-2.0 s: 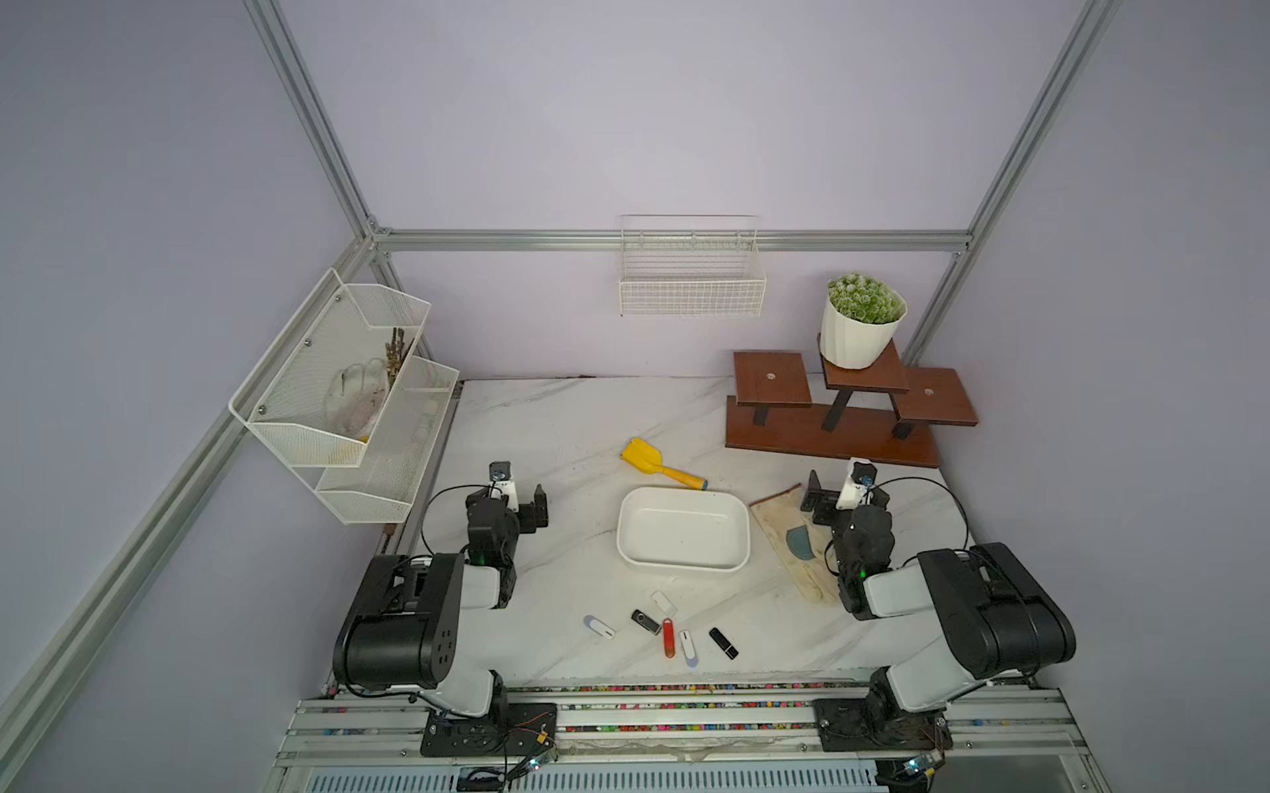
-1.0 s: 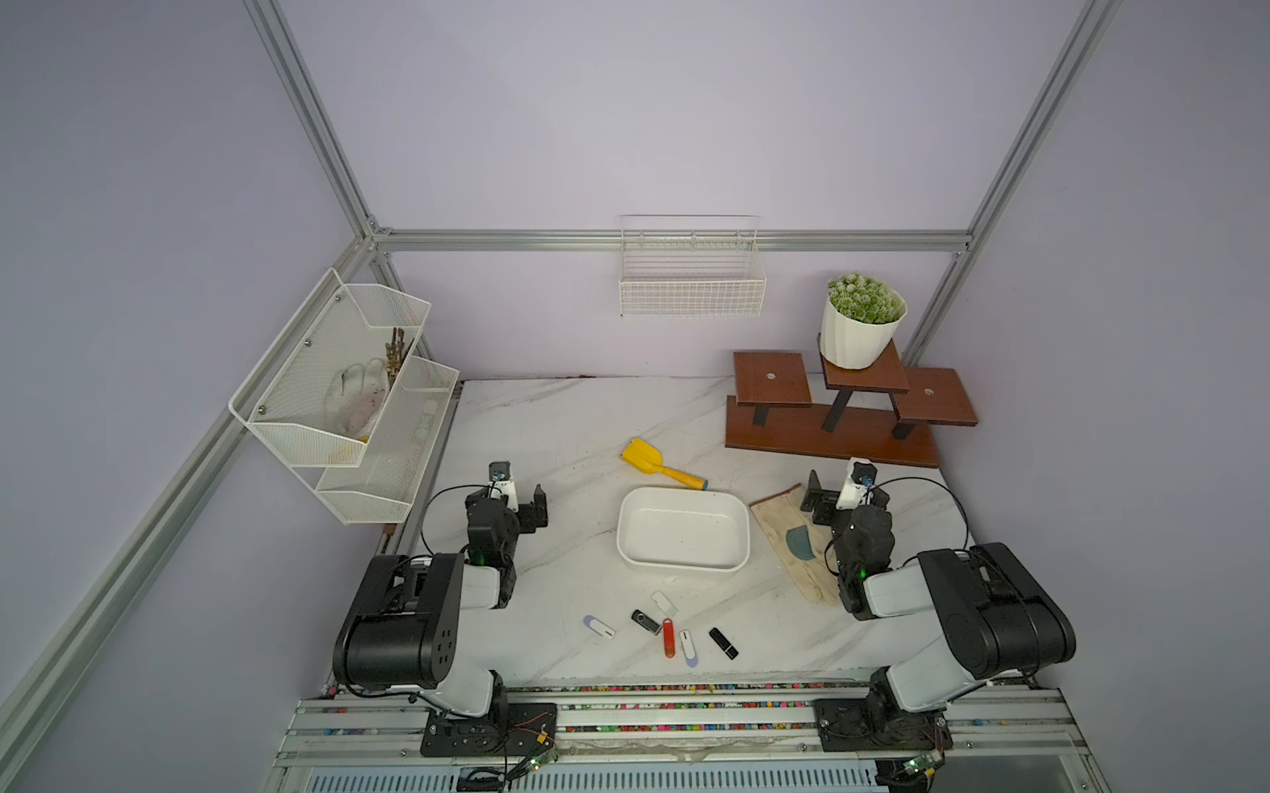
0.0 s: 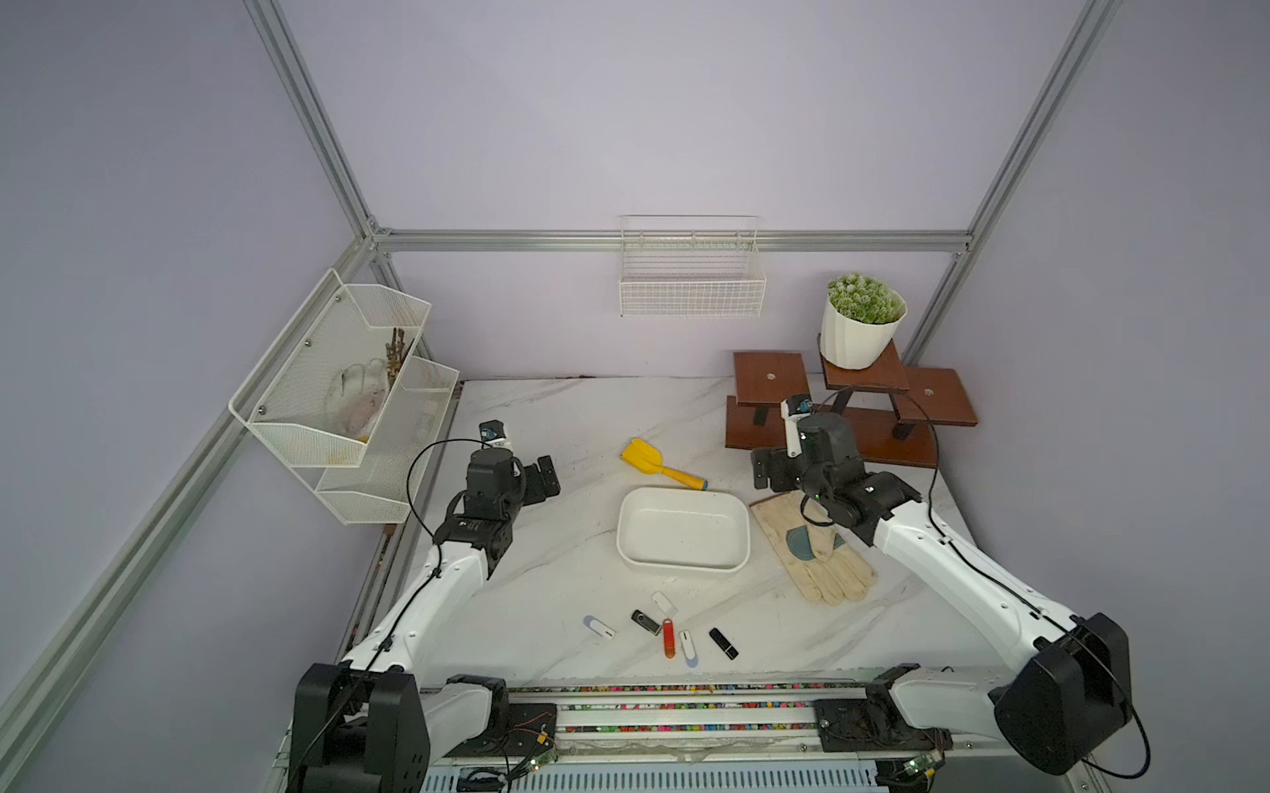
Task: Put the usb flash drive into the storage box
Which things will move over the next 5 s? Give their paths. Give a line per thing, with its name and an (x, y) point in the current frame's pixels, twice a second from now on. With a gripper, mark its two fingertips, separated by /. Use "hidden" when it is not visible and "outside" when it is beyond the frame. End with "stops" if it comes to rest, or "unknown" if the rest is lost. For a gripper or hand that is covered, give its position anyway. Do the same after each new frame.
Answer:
robot's left gripper: (501, 472)/(549, 461) (523, 493)/(569, 484) (533, 499)/(579, 490) (561, 524)/(610, 520) (559, 558)/(609, 549) (562, 561)/(612, 552) (562, 562)/(612, 553) (562, 564)/(612, 555) (564, 580)/(616, 576) (585, 598)/(638, 609) (589, 599)/(639, 618)
robot's right gripper: (752, 456)/(801, 450) (725, 547)/(767, 536) (717, 642)/(746, 626) (707, 658)/(731, 643) (710, 649)/(731, 636) (717, 643)/(730, 636) (719, 643)/(727, 638) (687, 589)/(696, 585) (688, 549)/(696, 545) (683, 537)/(691, 533) (679, 535)/(696, 528)

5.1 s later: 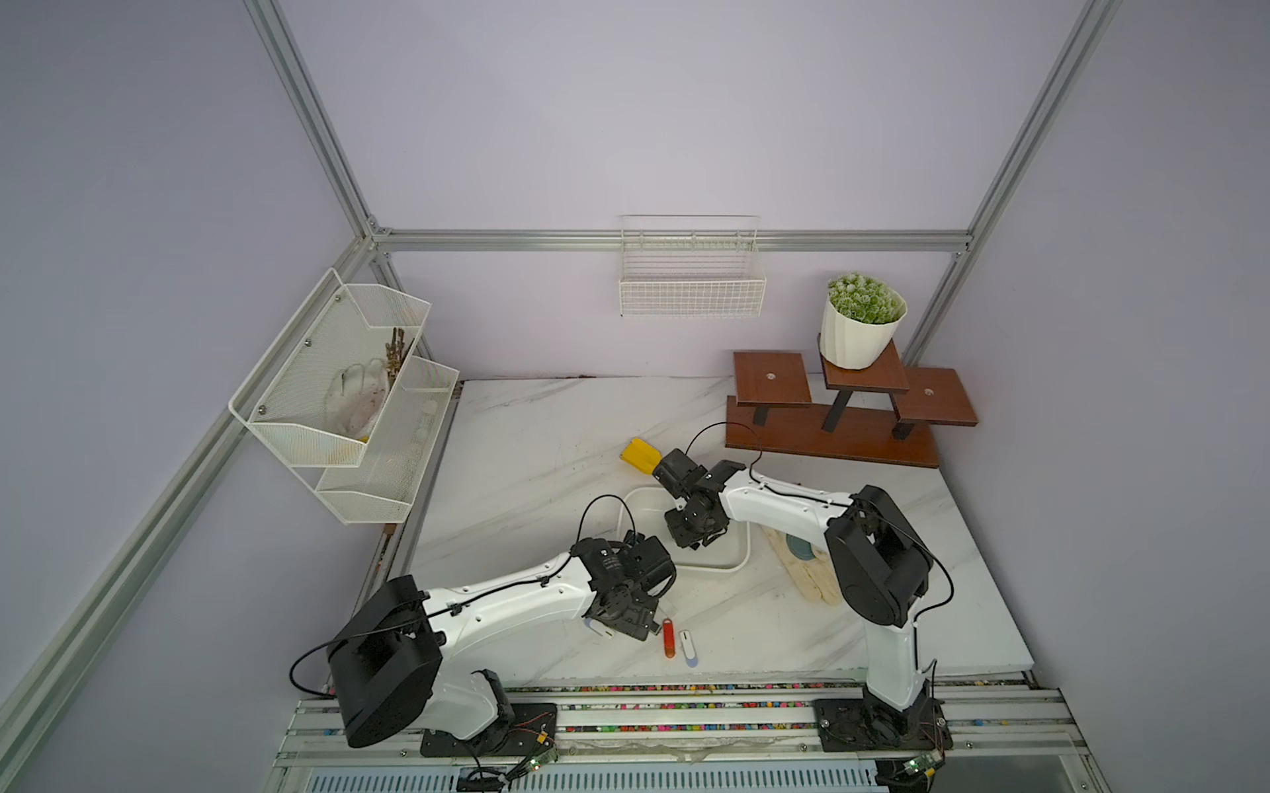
robot's left gripper: (588, 600)/(637, 621) (593, 613)/(619, 622) (592, 648)/(593, 648) (604, 649)/(605, 649) (616, 621)/(617, 621) (591, 586)/(630, 596) (574, 609)/(611, 621) (585, 603)/(619, 617) (591, 606)/(623, 619) (597, 615)/(619, 623) (601, 620)/(611, 622)
robot's right gripper: (680, 535)/(697, 528) (686, 518)/(701, 512) (689, 515)/(703, 510) (692, 511)/(706, 506) (696, 510)/(710, 504) stops

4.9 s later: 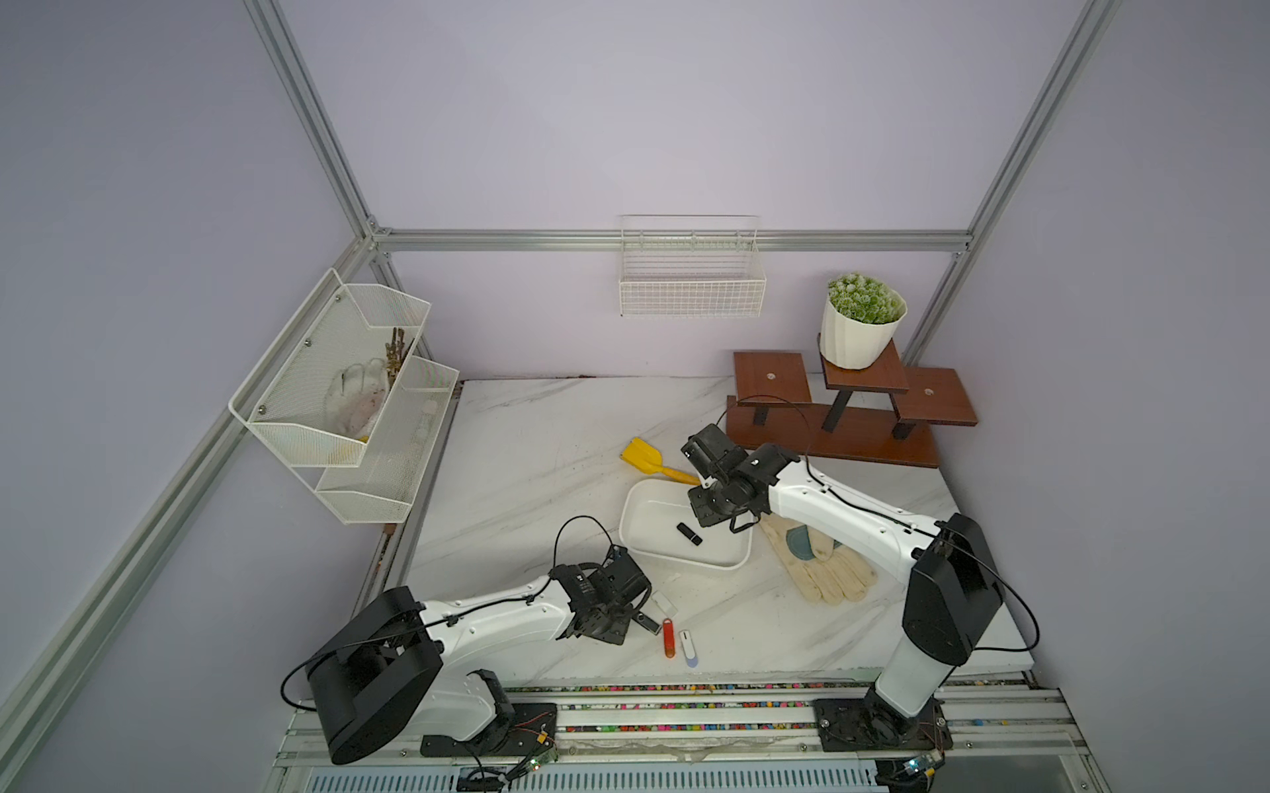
robot's left gripper: (600, 620)/(612, 623) (601, 618)/(609, 621) (618, 536)/(626, 539) (653, 509)/(660, 512) (661, 516)/(668, 519) (661, 523)/(667, 526) (662, 526)/(668, 529) (656, 520)/(674, 529) (660, 481)/(689, 492) (614, 449)/(655, 461) (600, 466)/(641, 478)
robot's right gripper: (703, 509)/(717, 504) (704, 508)/(718, 503) (708, 508)/(723, 502) (736, 493)/(754, 490) (746, 495)/(765, 493) (744, 502)/(761, 500) (741, 509)/(758, 507) (742, 539)/(758, 536) (709, 591)/(735, 581) (689, 640)/(713, 627) (678, 652)/(700, 638)

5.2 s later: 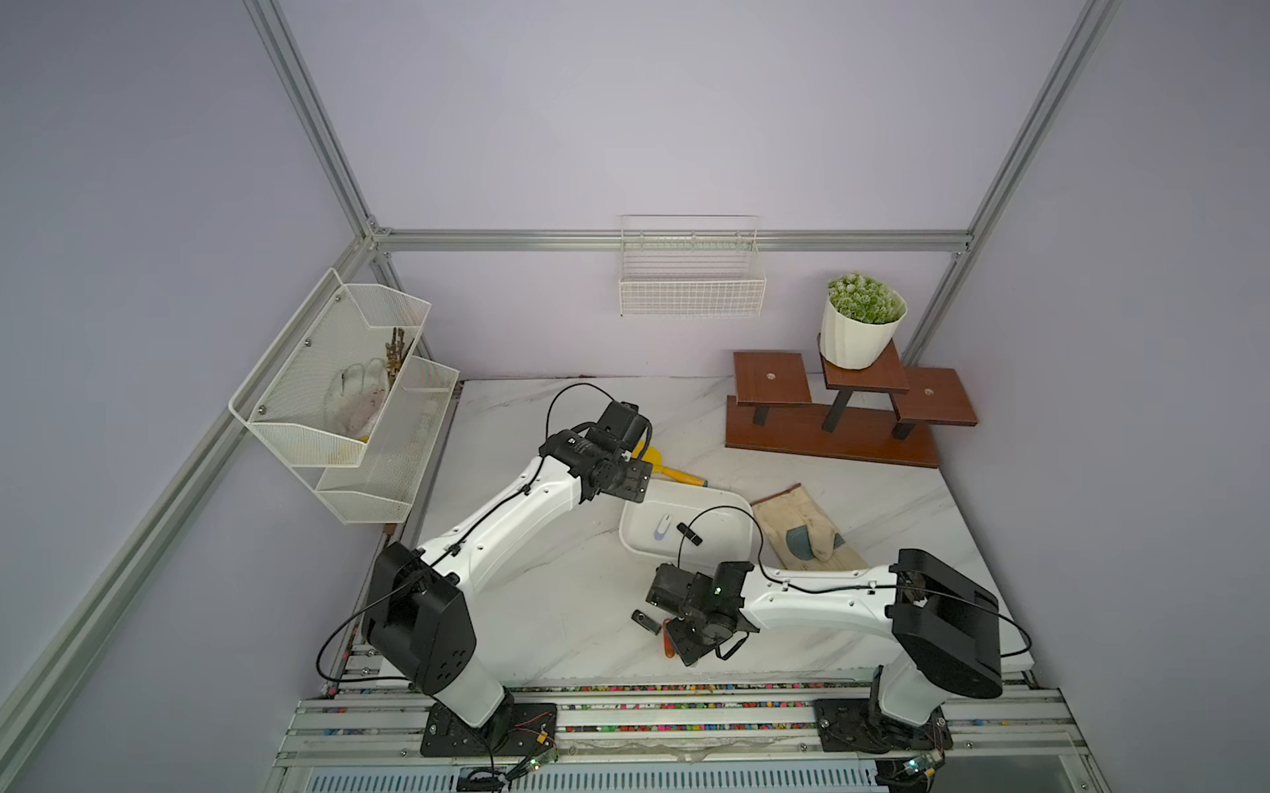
robot's left gripper: (598, 468)/(639, 480) (596, 470)/(637, 482) (589, 482)/(631, 492) (579, 506)/(621, 514) (588, 530)/(631, 539) (595, 534)/(637, 543) (597, 536)/(639, 545) (597, 536)/(640, 546) (597, 589)/(639, 602) (594, 569)/(641, 578) (554, 541)/(603, 539)
robot's right gripper: (678, 650)/(699, 637) (686, 645)/(698, 637) (691, 636)/(699, 631) (700, 534)/(709, 530) (699, 525)/(707, 522) (699, 526)/(706, 522) (699, 527)/(707, 523) (694, 526)/(713, 518) (694, 486)/(714, 479) (686, 550)/(707, 542) (682, 625)/(703, 616)

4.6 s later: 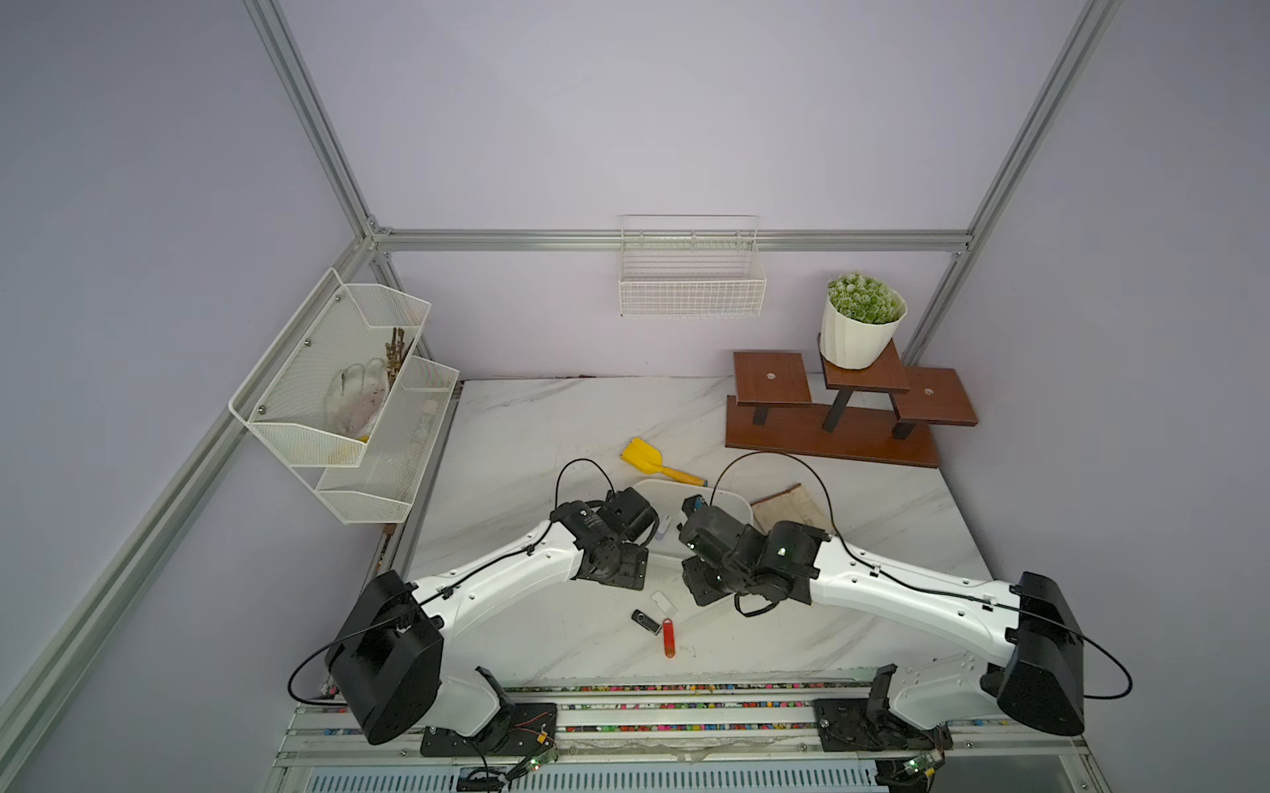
robot's left gripper: (587, 566)/(634, 573) (551, 538)/(600, 536) (542, 537)/(592, 533) (540, 541)/(591, 538) (540, 544)/(591, 541) (542, 544)/(592, 541) (544, 547)/(594, 544) (550, 559)/(599, 556) (556, 560)/(604, 557) stops
robot's right gripper: (686, 579)/(706, 570) (674, 634)/(695, 625) (654, 649)/(675, 639) (656, 642)/(676, 634) (659, 641)/(678, 633) (666, 637)/(675, 633) (673, 630)/(682, 626) (697, 527)/(706, 525) (710, 521)/(718, 518) (716, 529)/(724, 526) (715, 530)/(733, 524)

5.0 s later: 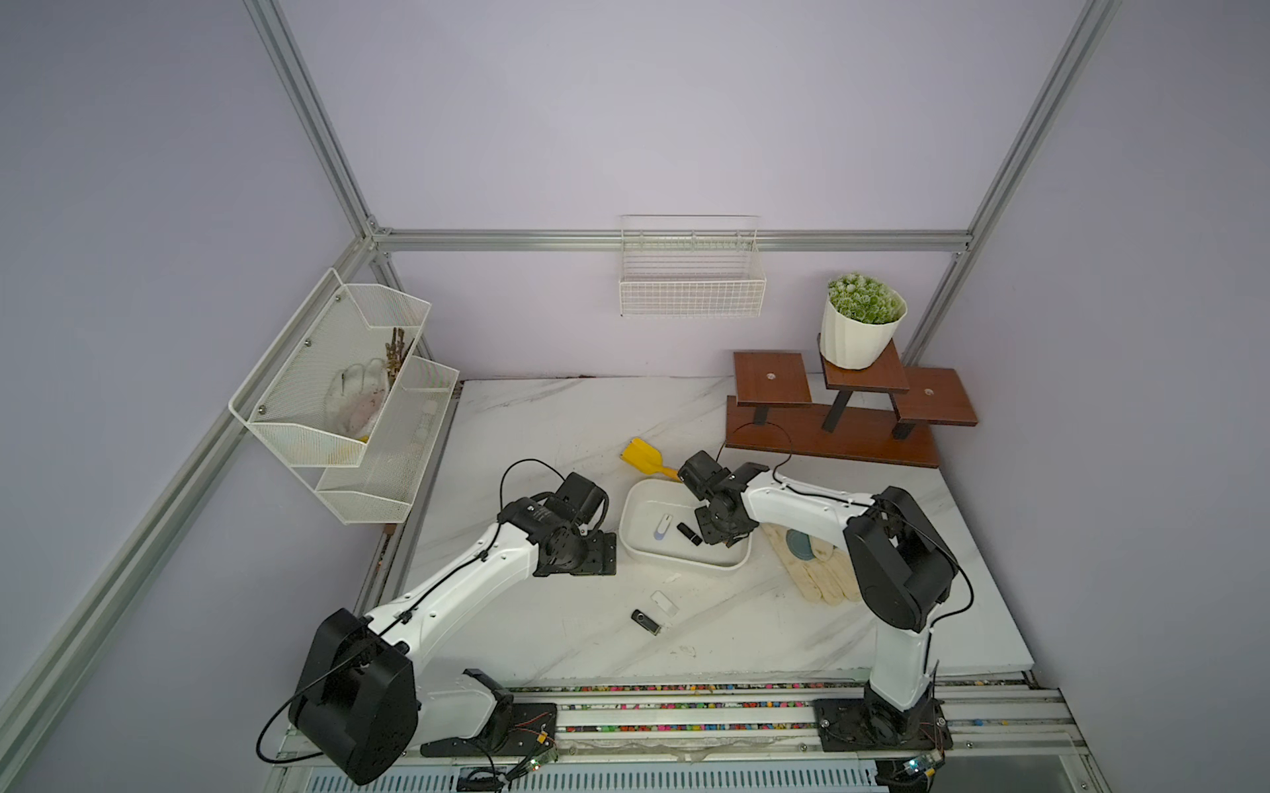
white USB flash drive: (663, 603) (663, 603) (663, 603) hidden hidden (637, 597) (605, 611) stops
robot's left gripper: (562, 563)/(610, 561) (556, 566)/(605, 564) (540, 567)/(594, 563) (533, 567)/(587, 562) (533, 567)/(587, 561) (533, 569)/(587, 563) (537, 572)/(590, 567) (537, 575)/(590, 569) (533, 573)/(586, 565) stops
robot's right gripper: (715, 530)/(733, 524) (688, 542)/(707, 533) (666, 602)/(683, 590) (652, 611)/(672, 596) (657, 607)/(664, 601) (648, 592)/(656, 586) (656, 520)/(656, 520) (655, 586)/(678, 565) (632, 631)/(650, 605) (630, 643)/(644, 618) (636, 640)/(644, 623)

